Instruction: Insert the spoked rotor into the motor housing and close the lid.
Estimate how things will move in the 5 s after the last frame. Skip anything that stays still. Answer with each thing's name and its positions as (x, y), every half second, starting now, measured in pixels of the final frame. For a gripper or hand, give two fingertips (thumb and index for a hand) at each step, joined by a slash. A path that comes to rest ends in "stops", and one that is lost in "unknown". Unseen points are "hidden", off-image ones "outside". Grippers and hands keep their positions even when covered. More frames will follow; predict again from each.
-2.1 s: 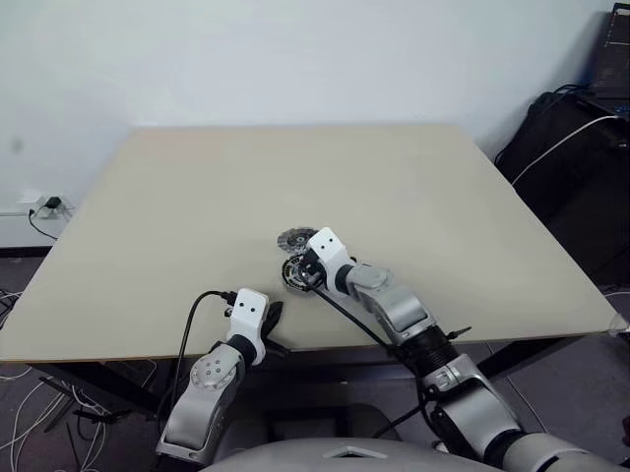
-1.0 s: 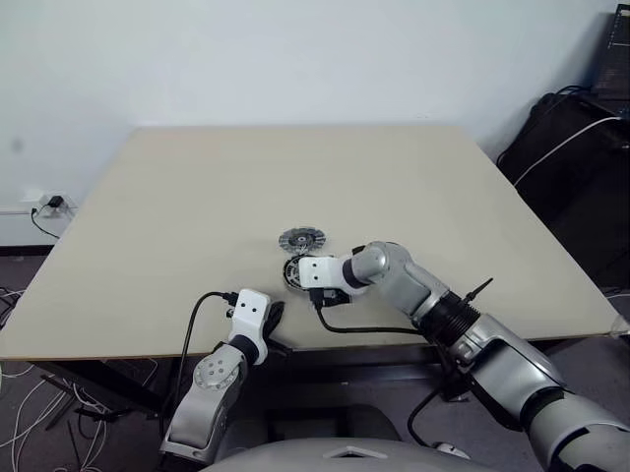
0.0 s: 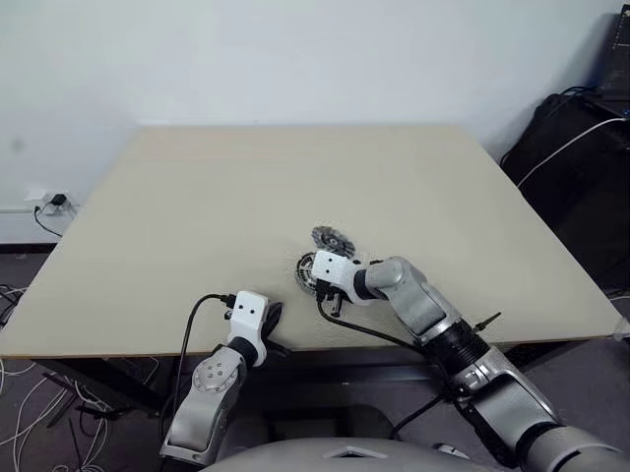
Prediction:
round gray motor housing: (316, 275) (333, 280) (336, 292) (323, 290) stops
gray hinged lid: (334, 242) (366, 255) (374, 269) (351, 264) hidden (353, 272) stops
spoked rotor: (316, 271) (334, 276) (337, 288) (323, 287) hidden (326, 288) stops
left gripper: (279, 302)/(282, 303) (283, 304)/(287, 305) (285, 306)/(288, 307) (283, 306)/(287, 307) (282, 306)/(286, 307) (282, 307)/(285, 308) (283, 304)/(287, 305) (281, 295)/(285, 296) (278, 285)/(282, 286) stops
right gripper: (321, 273)/(323, 268) (328, 272)/(331, 268) (325, 281)/(327, 277) (302, 280)/(304, 276) (266, 277)/(267, 274) (276, 214)/(277, 211) (322, 197)/(325, 193) (357, 195)/(360, 191) (391, 193)/(395, 190) (419, 243)/(423, 240) (376, 275)/(379, 271)

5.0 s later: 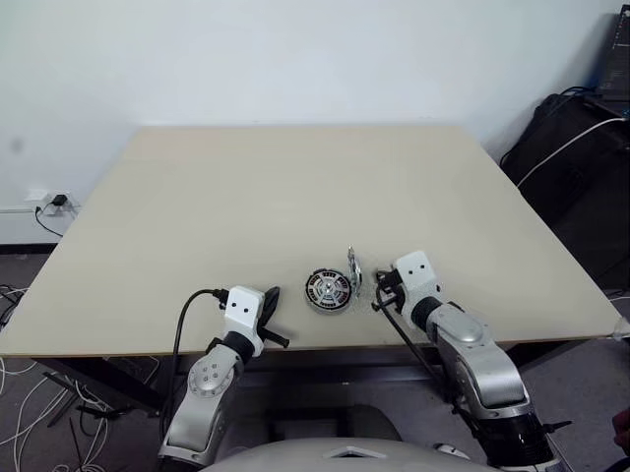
gray hinged lid: (354, 271) (337, 275) (326, 287) (329, 284) (329, 284) (331, 285) (345, 275) (358, 269) (357, 270) (353, 271) (349, 271)
right gripper: (376, 275)/(379, 271) (335, 277)/(337, 273) (316, 293)/(319, 289) (316, 294)/(334, 264) (308, 296)/(329, 265) (309, 316)/(325, 280) (313, 342)/(326, 303) (312, 341)/(325, 301) (294, 301)/(309, 270) (327, 283)/(336, 266) (360, 265)/(363, 262)
human hand: (615, 440)/(614, 423) (614, 439)/(613, 422) (615, 439)/(613, 422) (581, 406)/(583, 393) (360, 232)/(361, 226) (311, 285)/(305, 276) (331, 272)/(329, 265) (345, 262)/(341, 246) (603, 418)/(601, 405) outside outside

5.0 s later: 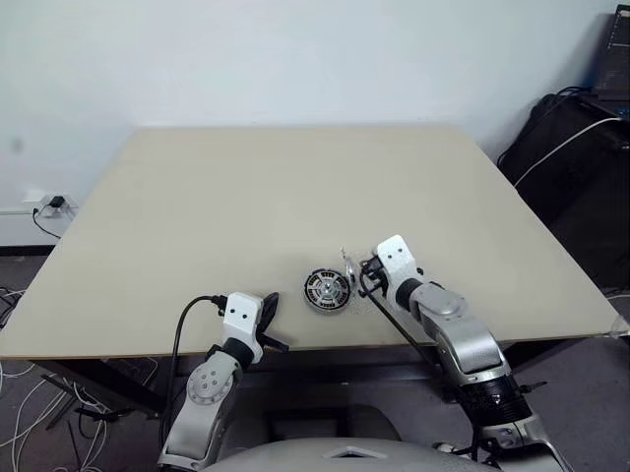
gray hinged lid: (349, 271) (332, 279) (326, 288) stops
left gripper: (275, 292)/(279, 293) (274, 293)/(278, 294) (273, 295)/(277, 296) (274, 293)/(278, 294) (272, 294)/(276, 295) (272, 295)/(276, 296) (272, 296)/(276, 297) (273, 296)/(277, 297) (272, 296)/(276, 297) (275, 282)/(279, 283) (286, 263)/(289, 265)
right gripper: (360, 265)/(363, 262) (316, 274)/(319, 270) (303, 287)/(307, 284) (312, 282)/(329, 263) (313, 293)/(333, 268) stops

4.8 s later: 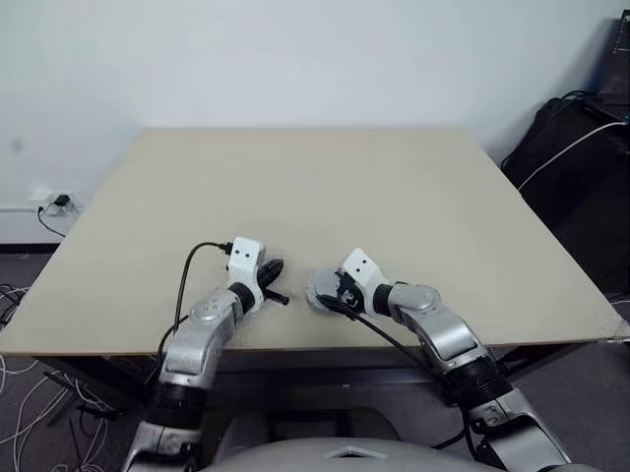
left gripper: (280, 260)/(283, 262) (295, 269)/(297, 271) (310, 278)/(311, 280) (317, 281)/(317, 284) (319, 281)/(319, 284) (319, 281)/(319, 284) (319, 281)/(319, 284) (316, 280)/(316, 283) (310, 279)/(310, 282) stops
right gripper: (316, 296)/(335, 272) (317, 296)/(335, 273) (318, 297)/(336, 273) (325, 303)/(347, 278) (350, 283)/(379, 268) (347, 276)/(365, 271) (332, 286)/(335, 283) (348, 304)/(336, 280) (339, 304)/(331, 289) (343, 308)/(337, 293) (340, 310)/(334, 297)

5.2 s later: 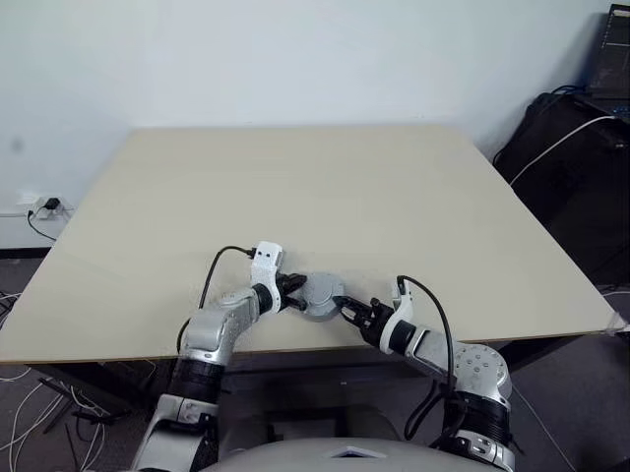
round gray motor housing: (321, 297) (319, 284) (312, 258) (304, 257) (298, 271) (293, 282) (293, 284) (285, 274) (276, 256) (266, 239) (259, 247)
gray hinged lid: (321, 293) (319, 280) (312, 253) (304, 253) (298, 267) (293, 279) (293, 280) (285, 270) (276, 252) (266, 235) (259, 243)
left gripper: (306, 276)/(306, 280) (274, 258)/(276, 262) (283, 279)/(283, 284) (284, 270)/(284, 279) (285, 268)/(285, 281) (292, 273)/(290, 285) (292, 274)/(290, 287) (287, 263)/(285, 276) (277, 245)/(276, 257) (268, 226)/(267, 238) (264, 233)/(261, 246)
right gripper: (340, 311)/(333, 298) (340, 300)/(335, 286) (332, 273)/(330, 260) (324, 273)/(321, 260) (319, 285)/(315, 272) (315, 295)/(311, 282) (317, 297)/(308, 280) (319, 297)/(319, 279) (323, 298)/(339, 280) (328, 298)/(359, 281) (325, 300)/(355, 283)

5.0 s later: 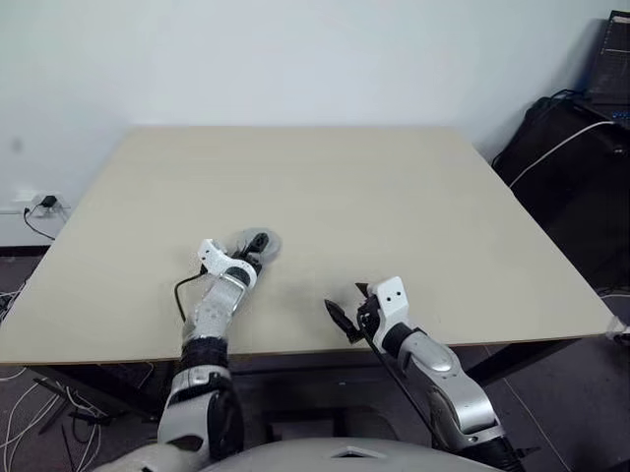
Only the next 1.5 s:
left gripper: (264, 233)/(261, 246) (227, 300)/(258, 289) (207, 291)/(248, 287) (201, 289)/(242, 284)
right gripper: (325, 300)/(355, 283) (348, 281)/(383, 275) (377, 285)/(417, 285) (373, 283)/(413, 283)

